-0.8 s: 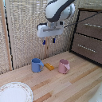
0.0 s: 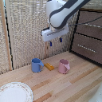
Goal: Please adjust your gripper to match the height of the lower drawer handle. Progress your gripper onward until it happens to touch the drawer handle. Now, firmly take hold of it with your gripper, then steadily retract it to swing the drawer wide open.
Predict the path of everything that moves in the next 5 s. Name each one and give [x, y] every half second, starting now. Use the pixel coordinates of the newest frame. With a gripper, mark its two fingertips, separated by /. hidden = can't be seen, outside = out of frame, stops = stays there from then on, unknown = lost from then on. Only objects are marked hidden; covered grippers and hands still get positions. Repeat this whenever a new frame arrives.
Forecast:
gripper: [60, 42]/[51, 45] [64, 41]/[56, 46] [66, 41]/[59, 47] [69, 41]/[63, 48] [72, 41]/[67, 48] [78, 40]/[74, 48] [83, 43]/[79, 50] [90, 43]/[86, 50] [93, 44]/[89, 51] [90, 47]/[89, 50] [88, 49]/[87, 50]

